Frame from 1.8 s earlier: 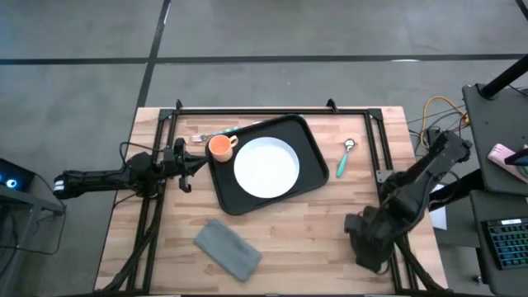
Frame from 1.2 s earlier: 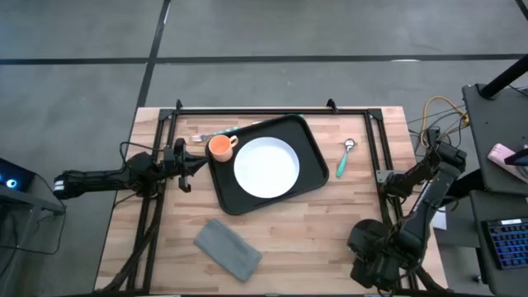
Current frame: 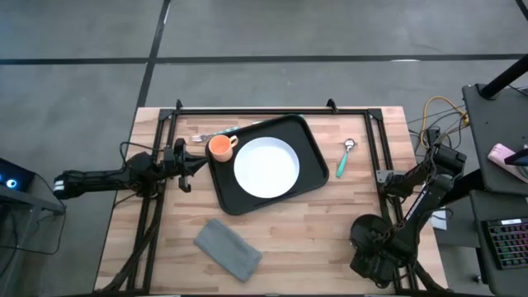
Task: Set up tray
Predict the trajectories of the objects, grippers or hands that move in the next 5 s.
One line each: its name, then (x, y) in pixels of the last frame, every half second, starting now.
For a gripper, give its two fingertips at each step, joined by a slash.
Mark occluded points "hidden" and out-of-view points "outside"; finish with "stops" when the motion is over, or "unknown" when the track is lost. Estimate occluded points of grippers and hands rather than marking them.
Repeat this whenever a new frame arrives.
black bowl: (370, 235) (369, 233) (342, 221) (304, 185) (280, 168) (264, 159) (265, 163) stops
robot's right gripper: (357, 253)/(362, 245) (358, 253)/(358, 253) (335, 240)/(335, 240) (302, 204)/(302, 204) (272, 183)/(272, 183) (268, 179)/(268, 179) (268, 180)/(268, 180) (269, 181)/(269, 181) (270, 183)/(270, 178) (278, 156)/(280, 146) (305, 154)/(309, 145)

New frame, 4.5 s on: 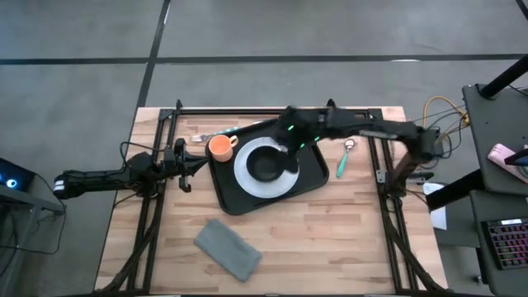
robot's left gripper: (208, 158)/(208, 159) (208, 158)/(208, 159) (208, 158)/(208, 159) (208, 158)/(208, 159) (208, 158)/(209, 159) (208, 158)/(209, 159) (202, 147)/(202, 152) (213, 159)/(210, 167) (208, 191)/(212, 195) (199, 216)/(206, 222) (205, 226)/(212, 231)
robot's right gripper: (278, 156)/(280, 146) (305, 154)/(309, 145) (298, 199)/(296, 188) (319, 188)/(318, 187) (337, 181)/(337, 181) (341, 169)/(341, 169) (337, 170)/(337, 170) stops

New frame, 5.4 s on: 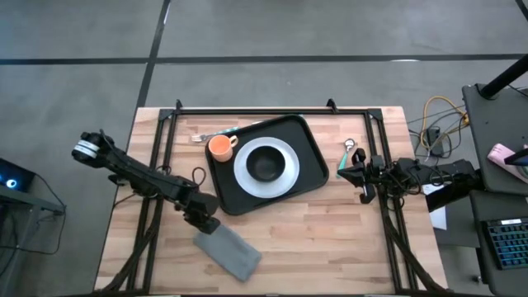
gray cloth napkin: (228, 250) (228, 250) (232, 253) (235, 255) (236, 251) (238, 247) (246, 227) (255, 205) (254, 188) (258, 170) (259, 167)
robot's left gripper: (204, 230)/(210, 234) (203, 230)/(209, 234) (210, 234)/(215, 239) (213, 243)/(213, 243) (213, 246)/(213, 246) (221, 235)/(221, 235) (235, 222)/(235, 222) (247, 200)/(247, 200) (249, 174)/(249, 174) (247, 158)/(247, 158) (246, 157)/(246, 157)
robot's right gripper: (337, 172)/(337, 172) (338, 172)/(338, 171) (339, 170)/(339, 170) (339, 170)/(339, 170) (349, 154)/(349, 153) (334, 165)/(336, 153) (326, 176)/(325, 161) (324, 187)/(321, 170) (310, 196)/(307, 174) (292, 201)/(290, 179) (277, 191)/(280, 170)

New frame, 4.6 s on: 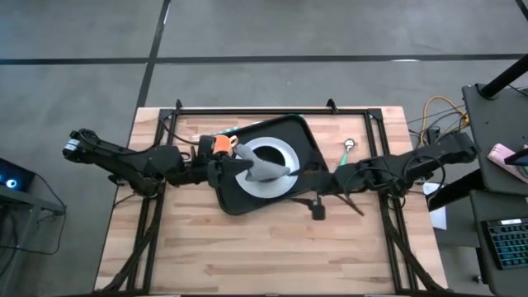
gray cloth napkin: (259, 166) (259, 167) (258, 168) (258, 169) (263, 165) (301, 153) (310, 128) (303, 123) (301, 115) (304, 130) (299, 123)
robot's left gripper: (247, 157)/(247, 157) (246, 156)/(246, 156) (245, 157)/(245, 157) (243, 157)/(243, 157) (241, 151)/(240, 155) (219, 143)/(221, 154) (216, 160)/(217, 170) (209, 166)/(209, 168) stops
robot's right gripper: (288, 196)/(287, 175) (274, 193)/(276, 173) (272, 186)/(274, 171) (273, 180)/(273, 178) (281, 174)/(281, 174) (312, 141)/(312, 141) (327, 121)/(327, 121) (313, 113)/(313, 113) (310, 110)/(310, 110) (310, 129)/(310, 129) (300, 117)/(300, 117)

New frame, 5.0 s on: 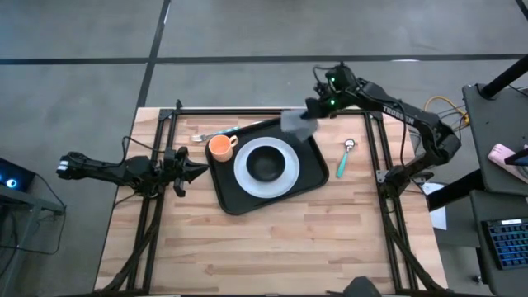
gray cloth napkin: (299, 123) (284, 114) (293, 122) (289, 133) (299, 141) (309, 150) (312, 149) stops
robot's right gripper: (300, 117)/(300, 117) (286, 110)/(286, 110) (290, 113)/(290, 113) (293, 132)/(293, 132) (311, 159)/(311, 159) (322, 162)/(322, 162) (319, 155)/(322, 155) (316, 136)/(321, 133) (321, 158)/(324, 152) (323, 169)/(324, 160) (324, 176)/(326, 166)

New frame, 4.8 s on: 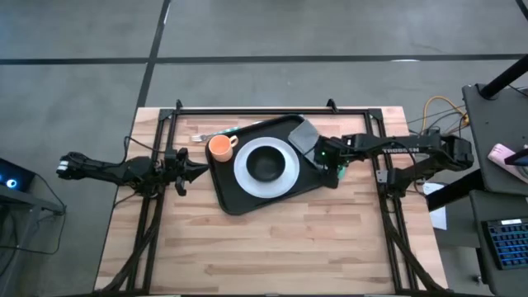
gray cloth napkin: (314, 147) (314, 148) (314, 148) (312, 150) (310, 153) (310, 156) (310, 158) (309, 157) (306, 157) stops
robot's right gripper: (322, 173)/(324, 164) (324, 175)/(326, 165) (323, 173)/(324, 169) (308, 171)/(309, 171) (306, 178)/(308, 174) (308, 158)/(315, 148) (308, 155)/(309, 154) (306, 158)/(306, 158) (302, 147)/(302, 147) (303, 151)/(303, 151) (296, 146)/(296, 146)

